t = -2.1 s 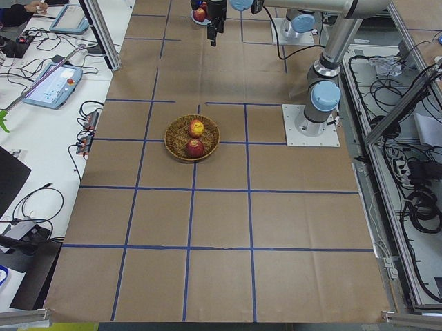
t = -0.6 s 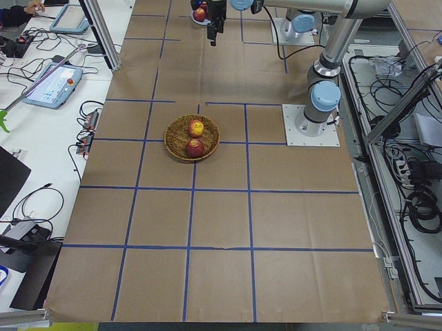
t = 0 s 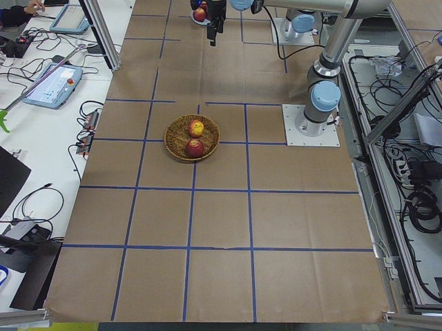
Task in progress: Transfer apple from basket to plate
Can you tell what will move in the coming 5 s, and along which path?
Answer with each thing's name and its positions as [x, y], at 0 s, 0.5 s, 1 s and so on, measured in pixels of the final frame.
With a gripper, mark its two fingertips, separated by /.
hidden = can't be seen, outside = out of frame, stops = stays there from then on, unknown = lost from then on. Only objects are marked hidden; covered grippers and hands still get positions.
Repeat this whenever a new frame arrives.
yellow-red apple: [196, 128] [196, 128] [196, 128] [196, 128] [196, 128] [196, 128] [196, 128] [196, 114] [196, 98] [196, 84] [198, 74]
robot's left gripper: [213, 46]/[220, 34] [204, 60]/[208, 46] [189, 90]/[194, 75] [185, 117]/[192, 102] [188, 129]/[195, 113] [189, 133]/[195, 118] [192, 136]/[198, 121] [195, 137]/[199, 126] [192, 126]/[195, 117] [195, 91]/[196, 83] [200, 75]/[200, 68]

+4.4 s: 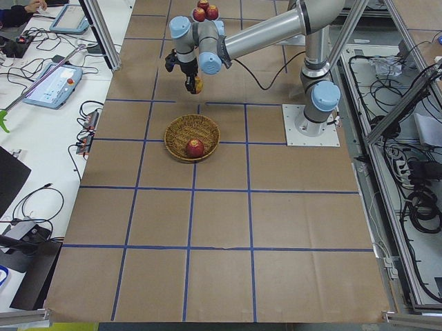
yellow-red apple: [195, 85] [198, 76] [200, 67] [203, 62] stops
robot's left gripper: [194, 95]/[196, 87] [200, 76]/[200, 69] [200, 71]/[200, 65] [203, 68]/[203, 62] [205, 70]/[206, 63] [205, 70]/[205, 60] [202, 61]/[203, 50] [201, 54]/[204, 43] [212, 48]/[217, 35] [217, 53]/[222, 40] [216, 55]/[221, 42]
robot's right gripper: outside outside outside outside outside outside outside outside outside outside [199, 20]/[202, 11]

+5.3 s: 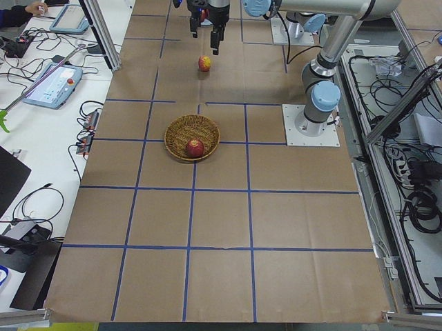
yellow-red apple: [204, 63] [204, 63] [204, 63] [204, 63] [202, 58] [198, 29] hidden hidden hidden hidden hidden
robot's left gripper: [216, 55]/[221, 42] [218, 56]/[222, 43] [219, 57]/[223, 44] [222, 54]/[226, 41] [223, 53]/[228, 40] [222, 52]/[226, 39] [221, 54]/[225, 41] [226, 55]/[230, 42] [237, 53]/[238, 40] [244, 53]/[245, 41] [243, 55]/[244, 43]
robot's right gripper: [196, 37]/[200, 27] [199, 54]/[202, 44] [202, 63]/[205, 53] [204, 68]/[206, 58] [201, 64]/[203, 58] [197, 34]/[199, 28] [205, 4]/outside outside [202, 3]/outside stops

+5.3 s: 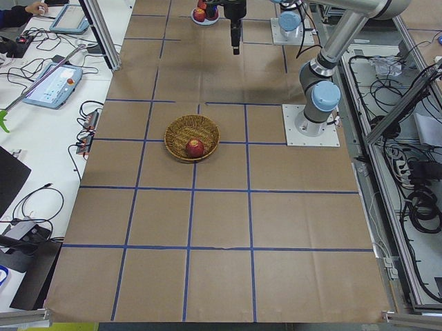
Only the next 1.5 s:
robot's left gripper: [236, 55]/[237, 43] [229, 55]/[230, 42] [225, 56]/[227, 43] [225, 57]/[226, 44]
robot's right gripper: [205, 1]/outside outside outside outside

